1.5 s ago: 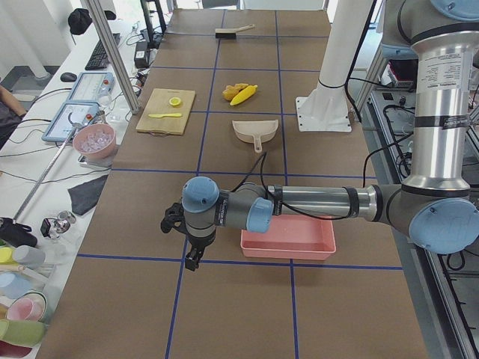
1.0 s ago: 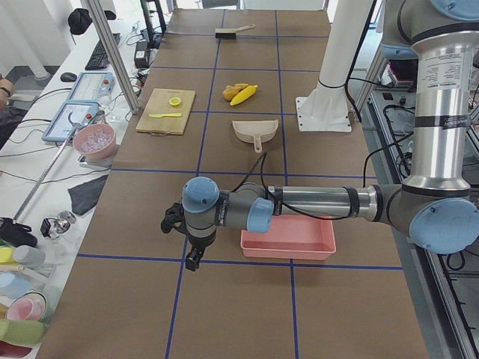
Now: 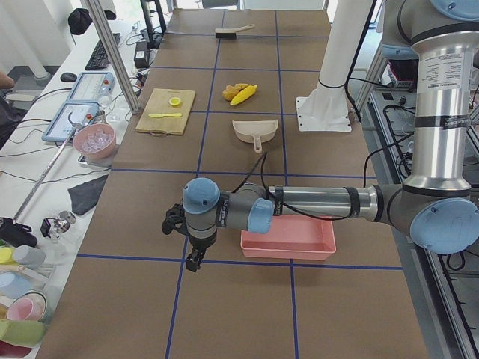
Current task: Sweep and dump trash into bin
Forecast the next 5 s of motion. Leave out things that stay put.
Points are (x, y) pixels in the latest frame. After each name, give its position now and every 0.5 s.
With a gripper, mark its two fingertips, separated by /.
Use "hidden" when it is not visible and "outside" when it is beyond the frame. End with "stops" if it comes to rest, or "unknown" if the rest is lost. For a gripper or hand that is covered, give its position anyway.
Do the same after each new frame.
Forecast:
robot's left gripper: (198, 266)/(210, 242) (208, 269)/(219, 243) (227, 275)/(234, 246) (224, 251)/(234, 224) (227, 215)/(241, 194) (230, 190)/(247, 173) (222, 181)/(244, 169) (213, 166)/(237, 159) (212, 145)/(235, 142) (221, 142)/(242, 140) (218, 138)/(239, 139)
robot's right gripper: (245, 2)/outside (245, 2)/outside (245, 1)/outside (244, 1)/outside (243, 3)/outside (243, 12)/(244, 6) (246, 21)/(246, 14) (246, 26)/(245, 19) (245, 29)/(245, 22) (245, 32)/(245, 25) (247, 35)/(246, 28)

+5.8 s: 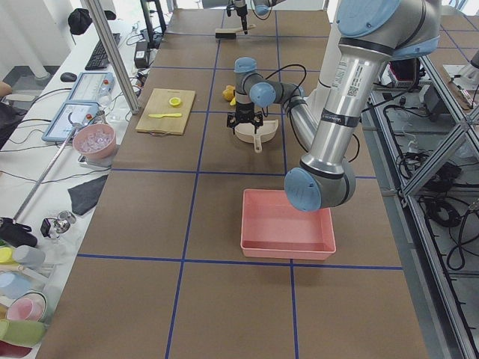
beige dustpan: (255, 132) (255, 132) (255, 132) (255, 132) (255, 132) (252, 130) (249, 127) (244, 122) (237, 120) (235, 117) (235, 115)
hand brush with black bristles: (231, 32) (231, 30) (229, 27) (226, 20) (222, 14) (222, 14) (222, 14) (222, 14) (222, 14) (222, 15) (223, 19)
robot's left gripper: (235, 134)/(255, 133) (243, 138)/(262, 137) (247, 143)/(266, 141) (247, 147)/(265, 145) (247, 150)/(263, 148) (252, 147)/(259, 147) (249, 143)/(256, 143) (244, 136)/(250, 135) (235, 134)/(242, 133) (232, 130)/(239, 130) (234, 128)/(240, 127)
robot's right gripper: (246, 36)/(245, 30) (246, 35)/(246, 33) (245, 29)/(245, 27) (242, 22)/(242, 20) (238, 17)/(238, 15) stops

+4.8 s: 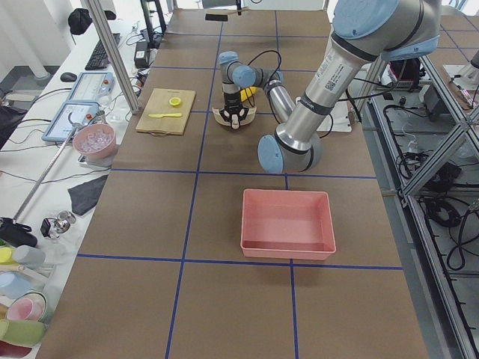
hand brush with black bristles: (222, 15) (224, 24) (225, 33) (227, 43) (230, 53) (232, 62) (234, 68) (236, 69) (238, 71) (237, 70) (233, 61)
robot's right gripper: (239, 18)/(239, 16) (240, 21)/(239, 19) (244, 33)/(243, 32) (245, 43)/(245, 42) (248, 55)/(248, 54) (250, 64)/(249, 63) (252, 70)/(251, 69) (253, 76)/(253, 76) (257, 78)/(257, 77) (255, 68)/(254, 68) (251, 62)/(251, 62)

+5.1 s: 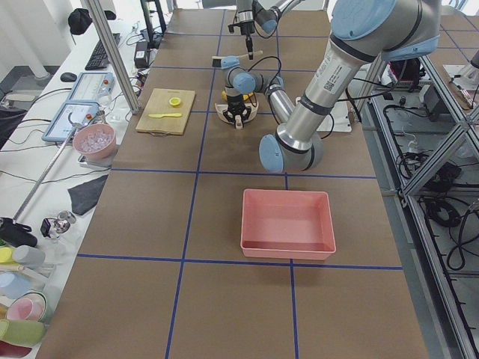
hand brush with black bristles: (232, 60) (231, 55) (229, 51) (232, 52) (235, 56) (240, 65) (244, 75) (244, 80) (243, 85) (242, 87) (240, 89)
yellow-brown potato: (228, 94) (228, 94) (228, 94) (228, 94) (228, 94) (228, 94) (228, 95) (225, 98) (223, 101) (223, 104) (223, 107)
robot's right gripper: (251, 62)/(251, 62) (250, 56)/(250, 56) (247, 50)/(247, 51) (249, 52)/(249, 52) (258, 63)/(257, 64) (264, 72)/(263, 72) (264, 73)/(263, 74) (263, 80)/(263, 80) (265, 86)/(265, 87) (266, 94)/(265, 94) (264, 95)/(264, 95)

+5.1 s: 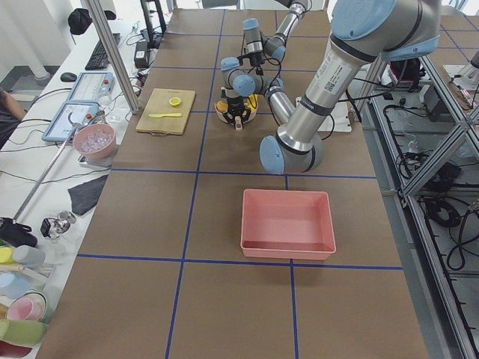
beige dustpan: (237, 112) (233, 107) (230, 102) (222, 99) (214, 96) (206, 104) (199, 115) (194, 132) (190, 149) (191, 163) (204, 171)
hand brush with black bristles: (240, 89) (246, 78) (252, 68) (249, 57) (244, 46) (237, 38) (230, 30) (232, 28) (234, 25) (236, 25) (235, 31)
yellow corn cob: (249, 103) (246, 98) (242, 93) (235, 87) (227, 82) hidden hidden hidden hidden (195, 140) (206, 147)
tan ginger root: hidden hidden hidden hidden hidden hidden hidden hidden hidden (196, 161) (208, 169)
yellow-brown potato: (223, 107) (220, 102) (217, 98) (210, 96) (202, 96) (195, 105) (190, 116) (185, 136) (181, 157) (182, 174) (196, 182)
robot's left gripper: (236, 129)/(242, 128) (235, 126)/(241, 126) (232, 120)/(238, 119) (226, 116)/(232, 115) (220, 117)/(226, 116) (215, 128)/(222, 126) (215, 141)/(222, 138) (216, 153)/(223, 149) (215, 172)/(221, 166) (226, 189)/(231, 182) (244, 202)/(248, 195)
robot's right gripper: (263, 93)/(263, 94) (260, 76)/(260, 76) (269, 65)/(269, 65) (266, 57)/(267, 57) (261, 46)/(262, 47) (254, 39)/(255, 39) (247, 35)/(247, 35) (241, 31)/(241, 31) (245, 29)/(244, 28) (255, 22)/(254, 20) (255, 27)/(254, 25)

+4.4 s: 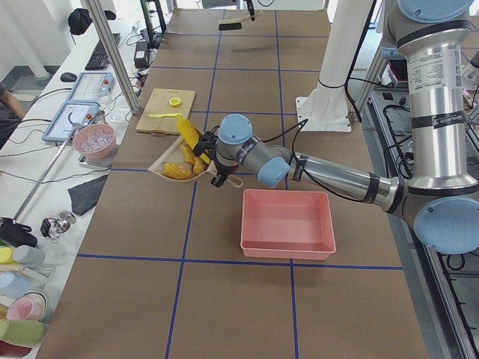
beige dustpan: (187, 161) (200, 169) (213, 176) (224, 183) (231, 186) (237, 188) (242, 190) (248, 193) (256, 196) (264, 200) (277, 207)
hand brush with black bristles: (236, 23) (235, 29) (234, 35) (234, 40) (234, 41) (233, 43) (231, 44) (229, 46) stops
yellow corn cob: (192, 138) (203, 145) (214, 152) (223, 159) (229, 163) (234, 166) (239, 168) (247, 170) (256, 173) (265, 176) (278, 183)
tan ginger root: (192, 159) (205, 166) (217, 174) (228, 181) (235, 185) (241, 188) (246, 189) (252, 191) (259, 193) (267, 195) (279, 204)
yellow-brown potato: (177, 171) (192, 180) (206, 188) (220, 196) (228, 201) (235, 204) (239, 205) (243, 205) (248, 206) (254, 207) (266, 216)
robot's left gripper: (222, 184)/(226, 177) (239, 200)/(243, 192) (254, 202)/(258, 195) (265, 198)/(267, 190) (275, 199)/(277, 191) (281, 201)/(282, 192) (285, 201)/(286, 193) (291, 205)/(292, 197) (294, 209)/(298, 201) (302, 215)/(306, 208) (316, 227)/(320, 219)
robot's right gripper: (253, 23)/(252, 21) (256, 25)/(255, 23) (252, 34)/(252, 32) (251, 40)/(250, 38) (251, 41)/(251, 39) (251, 42)/(250, 40) (248, 44)/(248, 42) (246, 45)/(246, 43) (244, 46)/(244, 45) stops

